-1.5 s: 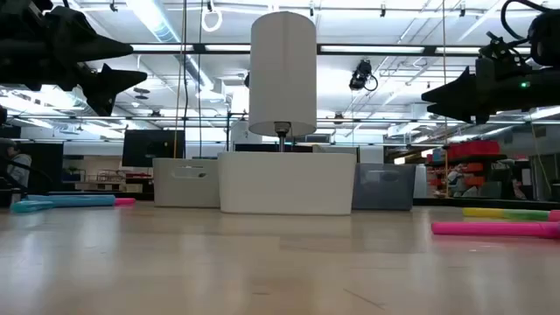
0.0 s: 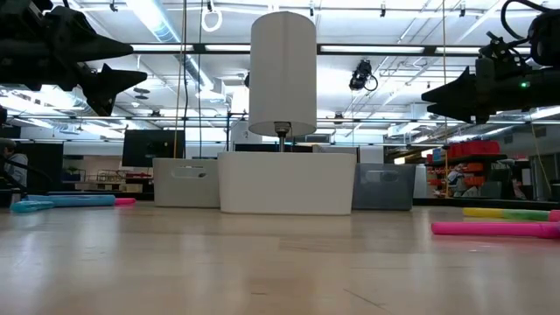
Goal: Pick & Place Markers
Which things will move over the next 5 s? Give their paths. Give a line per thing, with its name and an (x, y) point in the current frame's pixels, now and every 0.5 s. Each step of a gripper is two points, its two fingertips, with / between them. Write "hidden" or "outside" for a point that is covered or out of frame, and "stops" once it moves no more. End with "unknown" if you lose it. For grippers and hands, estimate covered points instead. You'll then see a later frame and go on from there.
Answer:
robot's right gripper: (421, 100)/(426, 112) (421, 100)/(426, 112) (421, 100)/(426, 112) (420, 96)/(426, 110) (421, 79)/(426, 100) (423, 62)/(430, 83) (426, 46)/(431, 70) (441, 7)/(445, 34) outside/(455, 18) outside/(465, 23) outside/(469, 20)

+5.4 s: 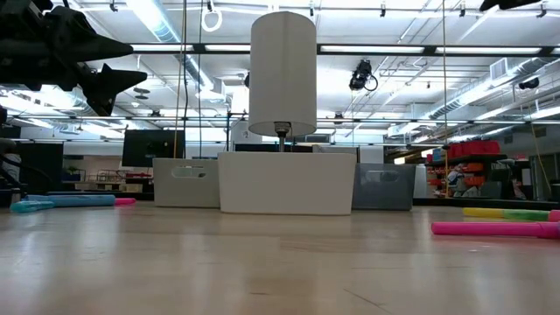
robot's right gripper: outside/(483, 10) outside/(530, 27) (550, 33)/(531, 63) outside/(540, 102) (551, 126)/(531, 134) outside/(545, 161) outside/(547, 182) outside/(555, 202) outside outside outside

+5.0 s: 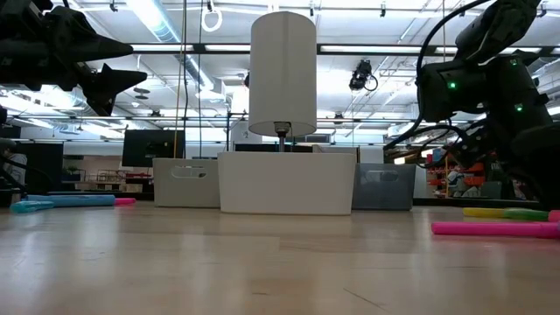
green marker: (547, 215) (546, 215) (544, 215) (520, 171) (490, 119) (469, 76) (460, 64) (415, 63) (366, 71) (326, 92) (308, 123)
robot's right gripper: outside outside outside (537, 176)/(537, 177) (502, 116)/(502, 117) (481, 68)/(481, 70) (473, 65)/(473, 67) (425, 61)/(425, 62) (373, 70)/(373, 71) (335, 93)/(335, 94) (317, 124)/(317, 125)

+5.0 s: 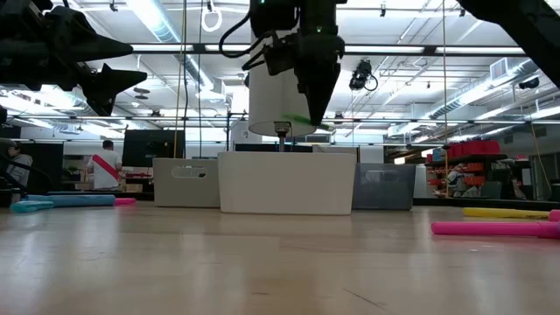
green marker: (308, 123) (287, 149) hidden hidden hidden hidden hidden hidden hidden hidden hidden
robot's right gripper: (317, 124)/(317, 125) (296, 153)/(296, 153) (294, 186)/(294, 186) (295, 197)/(295, 197) (294, 196)/(294, 197) (295, 197)/(294, 197) (293, 189)/(293, 190) (289, 144)/(291, 149) (307, 107)/(312, 116) (313, 76)/(320, 90) (336, 64)/(338, 80)

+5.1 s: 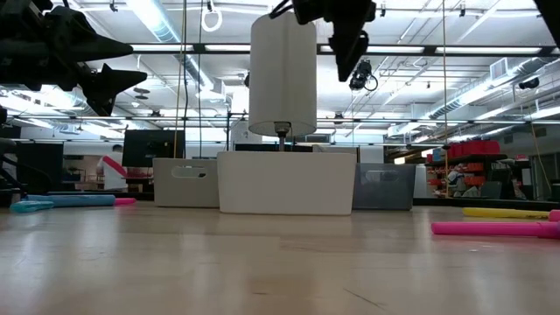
robot's right gripper: (342, 64)/(345, 80) (400, 64)/(399, 80) (459, 86)/(454, 98) (507, 106)/(499, 116) (524, 126)/(514, 132) (534, 157)/(521, 161) (511, 180)/(500, 181) (530, 199)/(515, 198) (546, 217)/(527, 213) (548, 220)/(535, 218) (550, 219)/(549, 219)

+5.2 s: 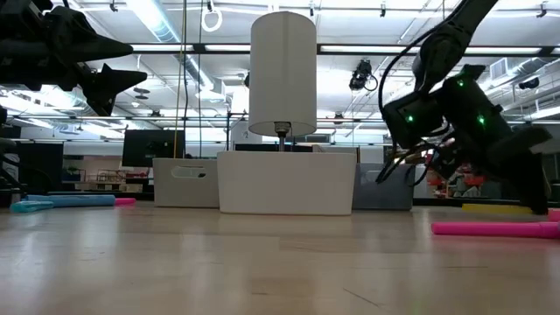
yellow marker: (526, 211) (500, 164) (504, 136) (466, 113) (432, 97) (384, 101) (359, 119) (359, 138) (360, 154) hidden hidden
robot's right gripper: (549, 212)/(548, 212) (510, 165)/(509, 165) (517, 136)/(516, 136) (480, 115)/(480, 116) (435, 94)/(436, 94) (376, 107)/(377, 108) (349, 115)/(350, 115) (352, 134)/(353, 134) (356, 157)/(357, 158) (355, 184)/(356, 184) (354, 195)/(356, 196)

